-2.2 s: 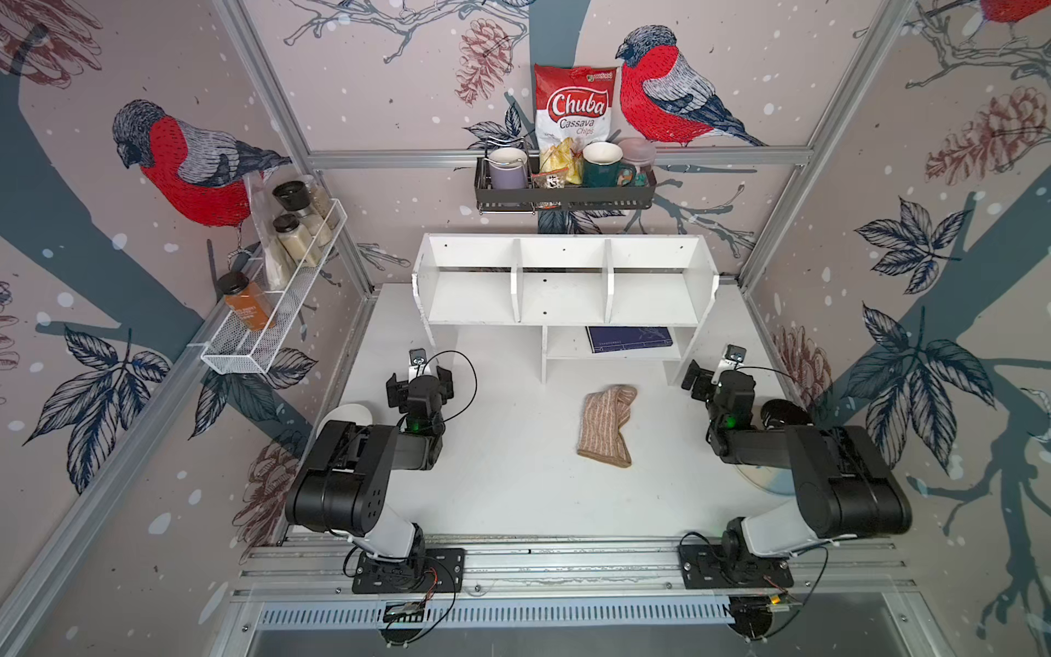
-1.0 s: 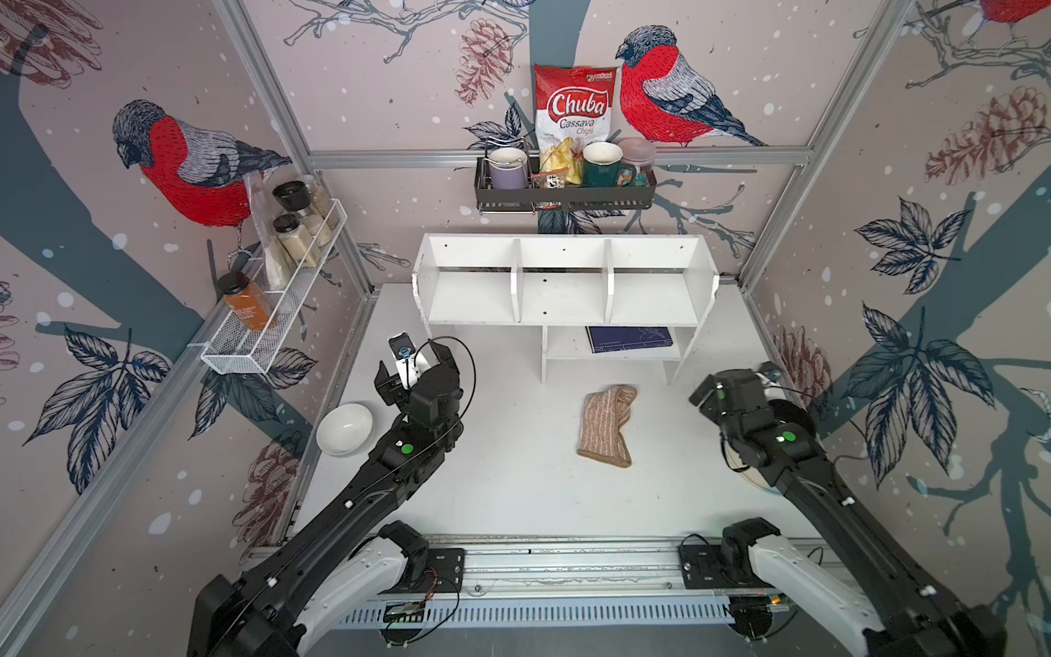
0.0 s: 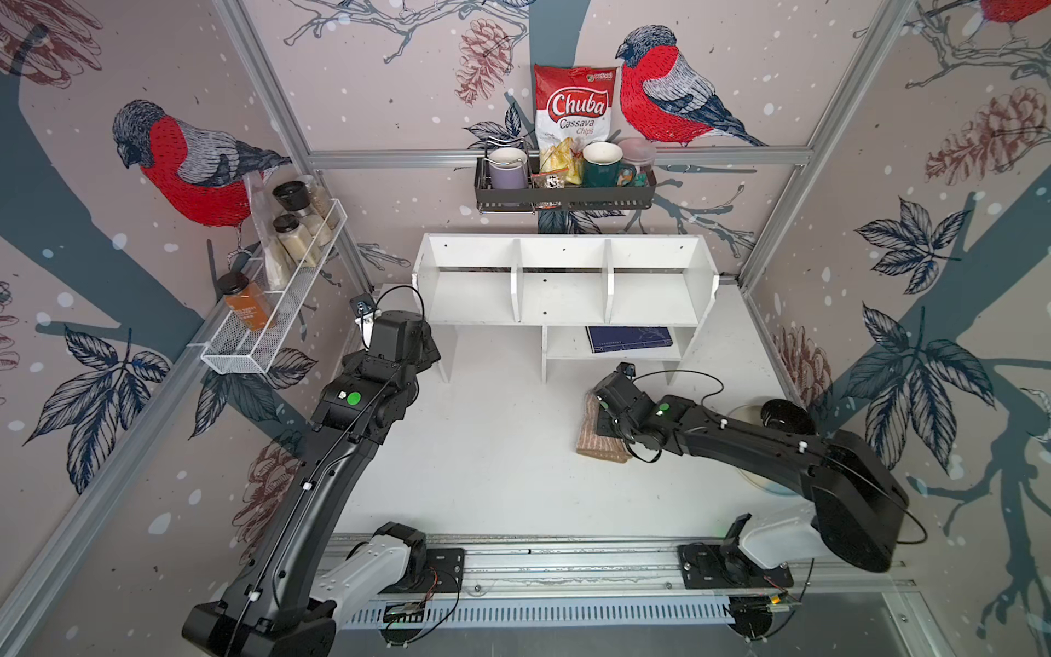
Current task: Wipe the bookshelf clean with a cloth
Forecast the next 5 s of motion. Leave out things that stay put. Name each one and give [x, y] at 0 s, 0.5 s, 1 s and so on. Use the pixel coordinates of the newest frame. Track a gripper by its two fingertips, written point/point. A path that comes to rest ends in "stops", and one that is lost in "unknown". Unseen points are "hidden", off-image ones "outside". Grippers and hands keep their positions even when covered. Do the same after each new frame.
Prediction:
striped brown cloth: [604, 424] [600, 344] [581, 378] [584, 348] [671, 338] [584, 342] [666, 331] [639, 340] [557, 350] [559, 353] [585, 364]
robot's left gripper: [366, 354]/[415, 333] [383, 322]/[424, 305] [411, 309]/[437, 300] [423, 307]/[431, 304] [429, 305]/[434, 304] [433, 303]/[438, 303] stops
robot's right gripper: [605, 417]/[607, 417] [604, 336]/[605, 336] [578, 371]/[579, 371] [594, 337]/[595, 337] [691, 330]/[692, 330] [571, 331]/[572, 331] [701, 318]/[702, 318] [639, 329]/[641, 330] [565, 348]/[566, 348] [563, 337]/[564, 337] [585, 350]/[586, 350]

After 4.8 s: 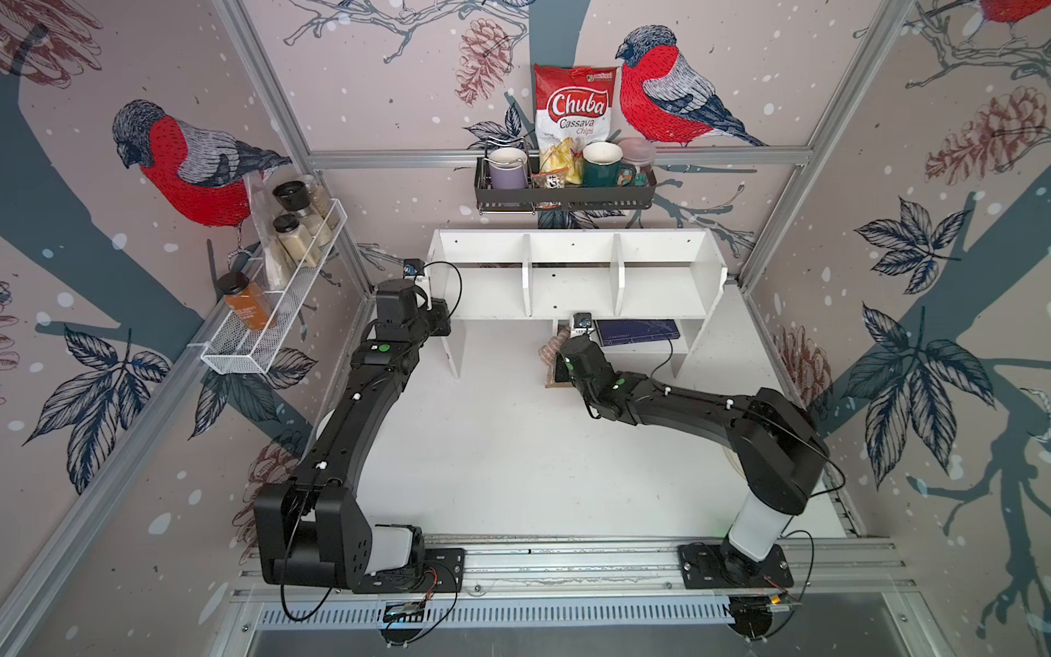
striped brown cloth: [562, 360] [630, 373] [655, 370] [588, 369] [704, 363] [663, 371] [622, 360] [640, 348] [713, 350] [691, 370] [644, 342]
robot's right gripper: [566, 349]/[567, 349] [653, 368]/[654, 368] [667, 365]/[668, 365] [589, 361]/[591, 361] [720, 359]/[721, 359] [675, 363]/[676, 363] [627, 350]/[628, 351] [657, 322]/[658, 323] [726, 342]/[728, 343] [698, 354]/[699, 355] [649, 329]/[650, 329]

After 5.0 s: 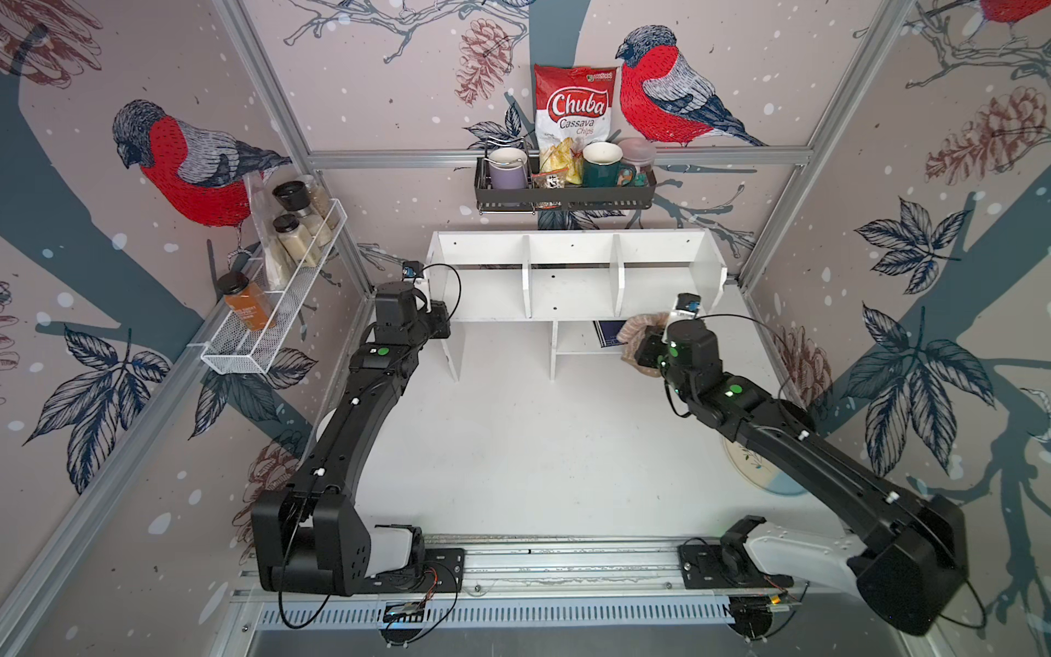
striped brown cloth: [644, 342] [540, 335] [498, 337] [532, 337] [481, 338] [550, 351] [551, 381] [556, 371] [581, 365] [701, 306] [668, 309]
robot's right gripper: [649, 329]/[650, 329] [532, 317]/[534, 317] [501, 321]/[502, 321] [554, 319]/[556, 319] [475, 318]/[476, 317] [572, 339]/[574, 339] [555, 373]/[556, 373] [564, 335]/[565, 335] [590, 353]/[591, 353] [715, 289]/[717, 289] [661, 289]/[699, 302]

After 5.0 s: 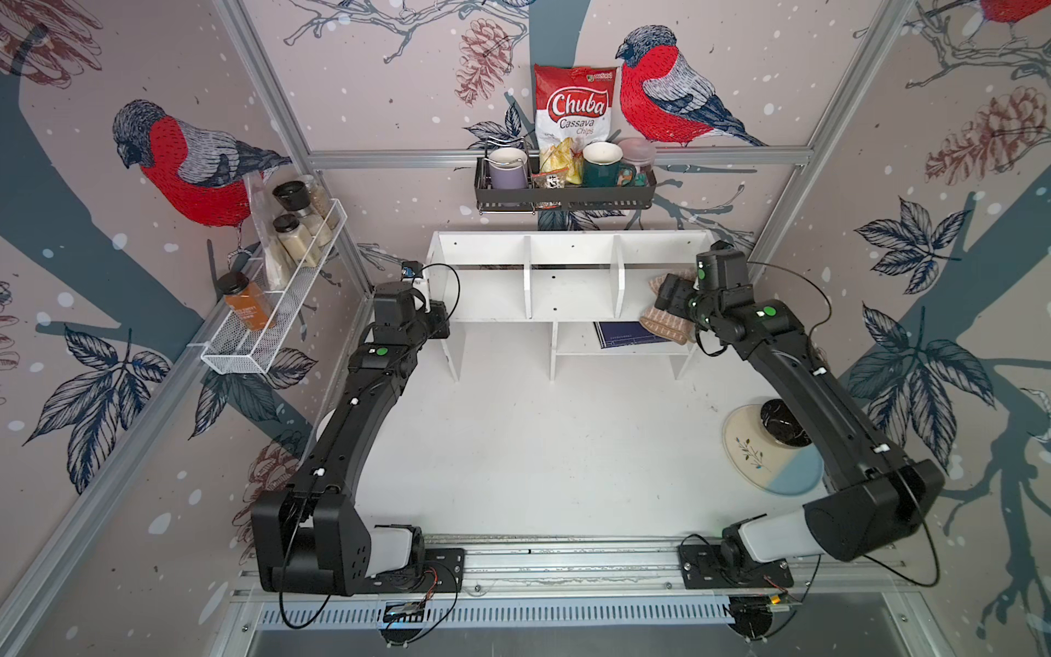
striped brown cloth: [668, 309] [663, 304] [645, 291] [673, 279] [654, 301] [644, 276] [668, 292] [616, 260] [568, 273] [568, 296] [576, 315]
robot's right gripper: [661, 289]/[699, 302] [664, 298]/[687, 304] [650, 287]/[652, 288] [679, 276]/[681, 276] [658, 300]/[660, 301] [658, 263]/[659, 264] [670, 300]/[672, 300] [634, 250]/[636, 250] [575, 281]/[577, 281] [580, 278]/[582, 278] [587, 304]/[589, 304]

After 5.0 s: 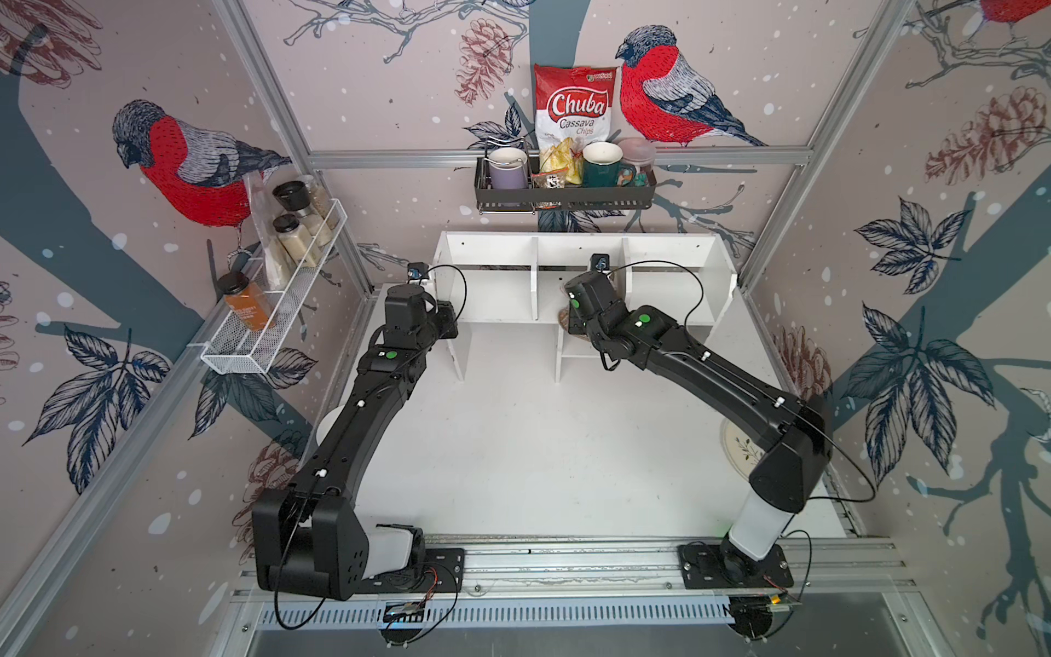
striped brown cloth: [576, 315] [579, 291] [574, 311] [576, 291] [589, 309] [592, 294] [591, 330] [564, 351] [550, 340] [507, 308] [487, 300]
robot's left gripper: [442, 305]/[447, 304] [442, 305]/[448, 305] [442, 305]/[447, 304] [442, 305]/[447, 304] [442, 305]/[447, 304] [428, 306]/[445, 302] [449, 289]/[476, 288] [530, 309]/[542, 322] [548, 326]/[550, 333] [502, 303]/[504, 304] [475, 290]/[477, 290]
robot's right gripper: [587, 304]/[589, 304] [569, 282]/[570, 282] [593, 300]/[595, 300] [566, 289]/[568, 289] [598, 294]/[600, 294] [591, 284]/[593, 283] [590, 332]/[591, 331] [562, 350]/[563, 349] [554, 342]/[555, 342] [660, 286]/[692, 295] [713, 276]/[749, 291]

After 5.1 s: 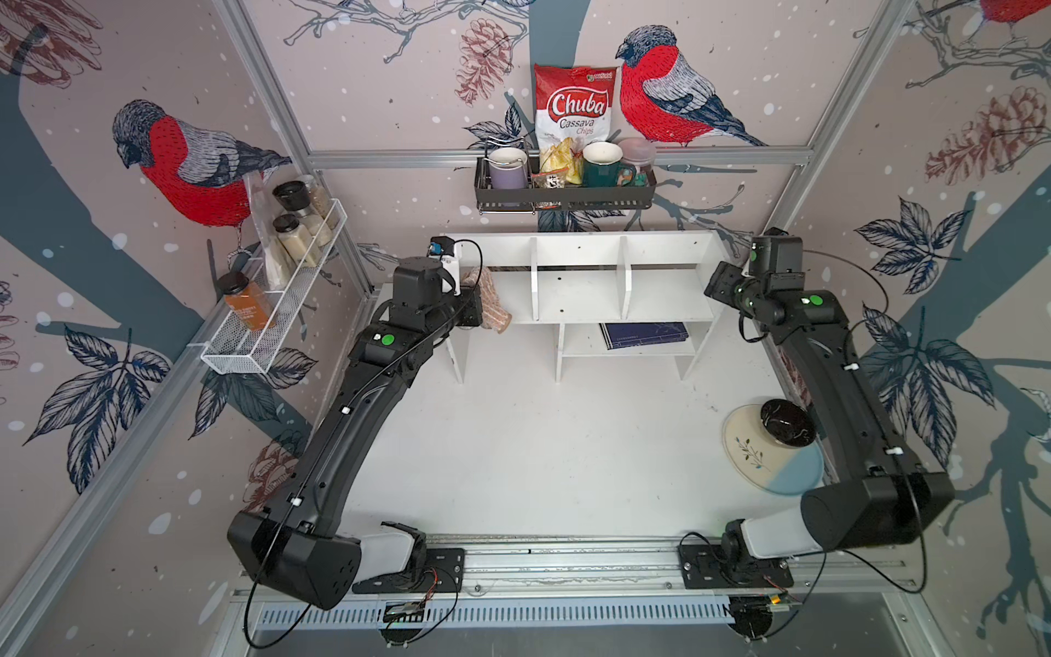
striped brown cloth: [486, 301] [501, 306] [493, 273] [484, 281] [494, 289] [476, 286] [484, 307] [491, 249] [498, 251] [505, 258] [470, 276]
white bookshelf: [583, 294] [583, 289] [586, 279] [588, 286] [562, 304] [562, 307] [580, 309] stops
robot's left gripper: [475, 289]/[477, 289] [480, 291]/[493, 291] [473, 263]/[474, 263] [467, 279]/[468, 279] [482, 289]/[483, 289] [461, 285]/[462, 285] [460, 308]/[462, 308] [481, 252]/[483, 251] [454, 291]/[455, 291] [496, 282]/[497, 282] [445, 272]/[447, 272]
robot's right gripper: [713, 278]/[745, 290] [719, 300]/[721, 300] [715, 300]/[720, 301] [713, 295]/[718, 295] [698, 306]/[703, 306] [699, 306]/[704, 307] [721, 312]/[727, 313] stops

